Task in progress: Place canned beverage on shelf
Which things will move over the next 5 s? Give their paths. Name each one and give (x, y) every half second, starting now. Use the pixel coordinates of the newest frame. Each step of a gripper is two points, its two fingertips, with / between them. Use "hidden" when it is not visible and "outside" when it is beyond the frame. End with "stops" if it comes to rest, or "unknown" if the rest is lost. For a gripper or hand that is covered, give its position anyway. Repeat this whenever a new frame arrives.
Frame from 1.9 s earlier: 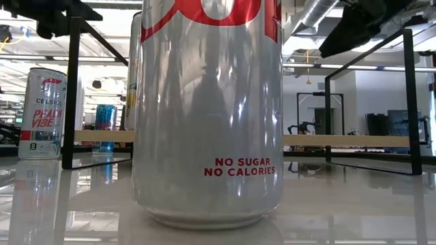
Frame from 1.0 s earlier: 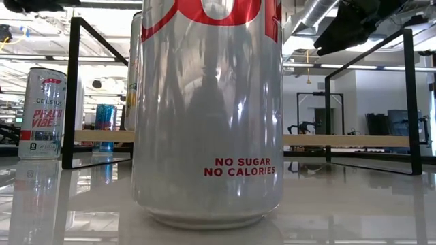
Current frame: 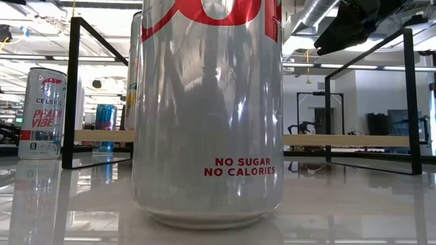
robot's left gripper: (26, 1)/(46, 2) (23, 1)/(43, 1) (23, 1)/(43, 1) (23, 1)/(43, 1) outside (25, 8)/outside (37, 2)/outside outside outside (78, 30)/(65, 14) (64, 67)/(46, 60)
robot's right gripper: (314, 47)/(318, 54) (313, 46)/(317, 53) (313, 44)/(317, 53) (314, 45)/(317, 54) (310, 39)/(313, 49) (310, 39)/(314, 49) (310, 39)/(314, 49) (310, 39)/(314, 49) (310, 39)/(314, 49) (314, 45)/(317, 54) (313, 45)/(317, 54)

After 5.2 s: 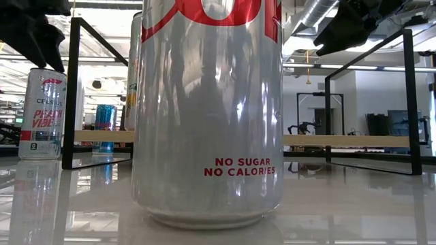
white Celsius Peach Vibe can: (42, 114) (43, 114) (44, 114) (43, 114) (68, 91) (87, 73) hidden hidden hidden hidden hidden
robot's left gripper: (64, 71)/(47, 66) (61, 84)/(42, 82) (58, 84)/(38, 80) (56, 84)/(41, 81) (65, 72)/(52, 66) (100, 42)/(93, 41) (155, 28)/(153, 31) (209, 46)/(205, 44) (221, 48)/(211, 43) (221, 56)/(210, 50) (222, 61)/(212, 55)

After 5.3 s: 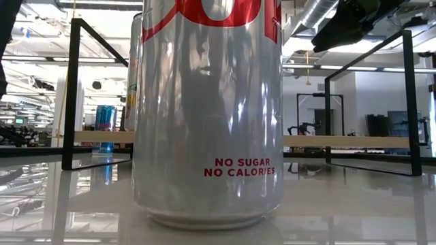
robot's left gripper: (221, 61)/(211, 56) (217, 64)/(207, 58) (220, 62)/(211, 56) (222, 67)/(213, 62) (217, 70)/(207, 65) (213, 71)/(202, 65) (212, 69)/(201, 63) (216, 67)/(206, 61) (214, 68)/(203, 61) (213, 68)/(201, 61) (216, 57)/(203, 49)

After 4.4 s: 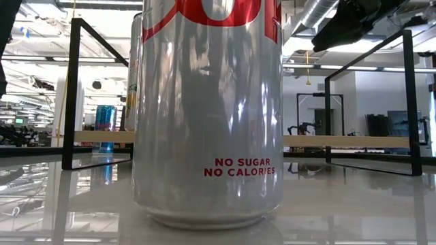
robot's left gripper: (213, 68)/(203, 61) (213, 64)/(200, 56) (212, 30)/(202, 19) (162, 20)/(152, 5) (148, 23)/(137, 10) (138, 30)/(127, 16) stops
robot's right gripper: (312, 43)/(314, 49) (312, 43)/(314, 49) (311, 43)/(314, 49) (267, 21)/(269, 31) (218, 33)/(223, 44) (207, 48)/(211, 59) (205, 49)/(210, 61) (209, 40)/(213, 49) (211, 46)/(215, 57) (206, 34)/(212, 46) (209, 40)/(212, 53)

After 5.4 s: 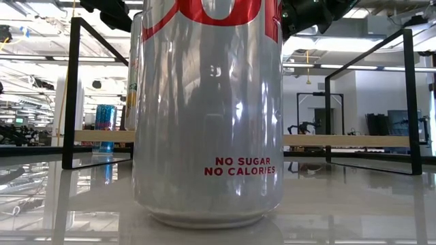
robot's left gripper: (139, 32)/(128, 18) (139, 32)/(128, 18) (139, 32)/(127, 18) (139, 32)/(128, 18) (139, 32)/(128, 18) (138, 32)/(127, 18) (137, 34)/(126, 19) (135, 36)/(124, 21) (136, 35)/(124, 22) (137, 33)/(122, 24) (137, 34)/(123, 26)
robot's right gripper: (211, 47)/(214, 58) (211, 47)/(214, 58) (211, 50)/(215, 59) (213, 54)/(219, 63) (213, 55)/(220, 65) (216, 55)/(223, 66) (249, 35)/(250, 49) (351, 23)/(341, 43) outside outside outside

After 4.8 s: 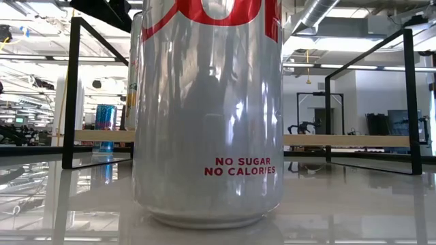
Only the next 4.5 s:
robot's left gripper: (138, 33)/(123, 26) (138, 33)/(124, 25) (138, 34)/(123, 26) (137, 34)/(123, 26) (137, 34)/(123, 26) (137, 34)/(123, 26) (137, 34)/(123, 26) (137, 34)/(123, 26) (136, 35)/(123, 26) (131, 40)/(120, 29)
robot's right gripper: outside outside outside outside outside outside outside outside/(411, 10) (332, 31)/(331, 49) (325, 38)/(321, 53)

